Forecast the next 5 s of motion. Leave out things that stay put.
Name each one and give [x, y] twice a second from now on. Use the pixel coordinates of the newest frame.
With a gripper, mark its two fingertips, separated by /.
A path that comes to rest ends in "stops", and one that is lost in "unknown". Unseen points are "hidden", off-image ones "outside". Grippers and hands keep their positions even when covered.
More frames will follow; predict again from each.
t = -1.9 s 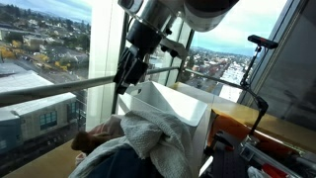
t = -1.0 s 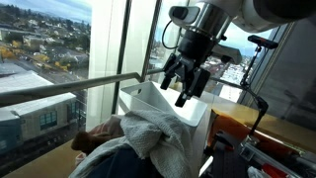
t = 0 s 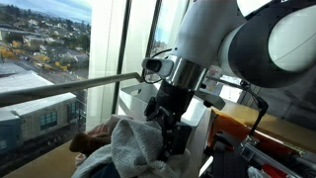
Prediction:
light grey knit towel: [136, 153] [131, 159] [135, 148] [135, 148] [134, 149] [134, 149] [134, 149] [134, 150] [134, 154] [138, 150] [147, 127]
dark teal garment: [109, 174] [103, 176] [111, 173] [111, 173] [110, 173] [110, 173] [110, 173] [111, 173] [115, 171] [122, 165] [130, 146]
pale pink cloth: [105, 138] [106, 138] [104, 139] [104, 139] [104, 139] [104, 139] [104, 139] [104, 139] [105, 138] [111, 133] [117, 130]
brown plush animal: [96, 145] [94, 147] [93, 146] [92, 146] [92, 146] [92, 146] [92, 146] [93, 146] [99, 143] [107, 136] [114, 129]
gripper: [147, 134]/[161, 160] [139, 147]/[151, 173] [141, 124]/[144, 133] [169, 83]/[169, 84] [185, 76]/[185, 76] [179, 85]/[186, 93] [163, 105]/[185, 129] [128, 129]/[145, 158] [124, 163]/outside [132, 155]/[141, 176] [138, 136]/[141, 143]

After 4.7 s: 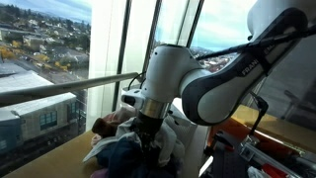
light grey knit towel: [141, 143] [153, 112] [168, 78] [183, 60] [190, 66] [191, 88] [188, 100] [182, 106] [180, 109] [180, 109] hidden
dark teal garment: [126, 159] [133, 134] [138, 95] [160, 71] [172, 76] [174, 94] [174, 102] [172, 107] [171, 109] hidden hidden
bright pink garment: [121, 172] [124, 165] [128, 158] stops
purple patterned cloth: [169, 164] [167, 159] [165, 153] stops
brown plush animal: [113, 131] [115, 128] [118, 127] stops
gripper: [135, 150]/[141, 164] [142, 115]/[143, 119] [156, 69]/[156, 69] [179, 35]/[179, 35] [182, 59]/[182, 60] [181, 85]/[181, 85] [179, 87]/[180, 91] [176, 72]/[178, 79] [163, 82]/[170, 97] [157, 108]/[168, 127] [144, 121]/[153, 141]

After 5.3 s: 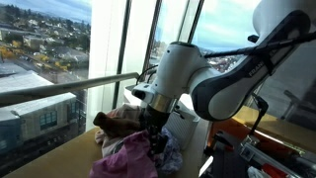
bright pink garment: [127, 159] [128, 163] [130, 160] [134, 136] [141, 97] [150, 59] [159, 21] [162, 26] [162, 47] [162, 68] [162, 80]
purple patterned cloth: [166, 152] [167, 154] [166, 153] [162, 148] [159, 132] [160, 104] [162, 76] [164, 76] [166, 87] [169, 97] [167, 97]
red and green plush toy: hidden hidden hidden hidden [147, 123] [155, 88] [162, 54] [164, 56] [164, 72] [164, 88] [159, 90]
brown plush animal: [120, 127] [122, 130] [123, 130] [121, 126] [121, 128] [124, 134] [128, 140] [128, 144] [127, 148] [125, 151] [125, 151]
gripper: [140, 134]/[149, 154] [143, 153]/[152, 172] [145, 156]/[149, 163] [152, 134]/[152, 134] [154, 104]/[154, 104] [155, 90]/[155, 90] [169, 43]/[169, 43] [184, 26]/[184, 26] [177, 52]/[177, 52] [172, 76]/[172, 76] [172, 84]/[172, 84]

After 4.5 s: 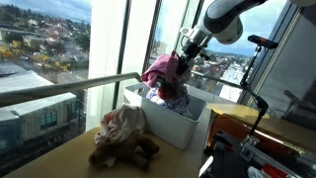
bright pink garment: [162, 70] [162, 81] [162, 92] [162, 99] [162, 99] [162, 99] [162, 99] [162, 99] [162, 99] [162, 99] hidden
red and green plush toy: [164, 89] [159, 90] [153, 91] [149, 92] [149, 92] [149, 92] [149, 92] [149, 92] [149, 92] [149, 92] hidden
gripper: [172, 77]/[172, 77] [172, 83]/[172, 84] [170, 76]/[172, 80] [171, 71]/[173, 78] [168, 71]/[171, 78] [168, 71]/[174, 78] [168, 71]/[175, 78] [168, 73]/[175, 81] [149, 79]/[160, 91] [127, 94]/[143, 107] [109, 127]/[128, 139]

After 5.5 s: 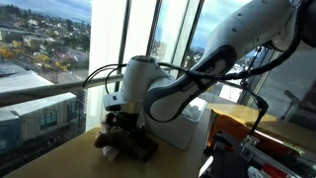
pale pink cloth: [118, 135] [118, 135] [120, 134] [125, 128] [134, 117] [147, 100] [160, 84] [166, 83] [165, 94] stops
brown plush animal: [128, 143] [128, 142] [130, 142] [133, 146] [133, 149] stops
gripper: [113, 133]/[131, 143] [118, 134]/[128, 140] [126, 133]/[127, 133] [128, 119]/[128, 119] [132, 89]/[132, 89] [147, 28]/[147, 28] [169, 25]/[169, 25] [165, 76]/[165, 76] [158, 76]/[164, 82] [136, 73]/[155, 90] [135, 117]/[156, 131]

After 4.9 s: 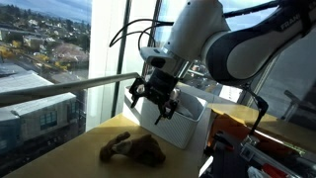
brown plush animal: [134, 149] [135, 146] [136, 144] [137, 139] [130, 105] [149, 97] [166, 90] [165, 97] [166, 99] stops
gripper: [133, 107]/[155, 121] [135, 138]/[155, 151] [139, 141]/[151, 149] [141, 138]/[144, 140] [136, 105]/[137, 106] [158, 75]/[159, 76] [172, 94]/[173, 95] [170, 111]/[172, 113] [163, 98]/[172, 104] [157, 73]/[169, 84] [147, 80]/[164, 92]

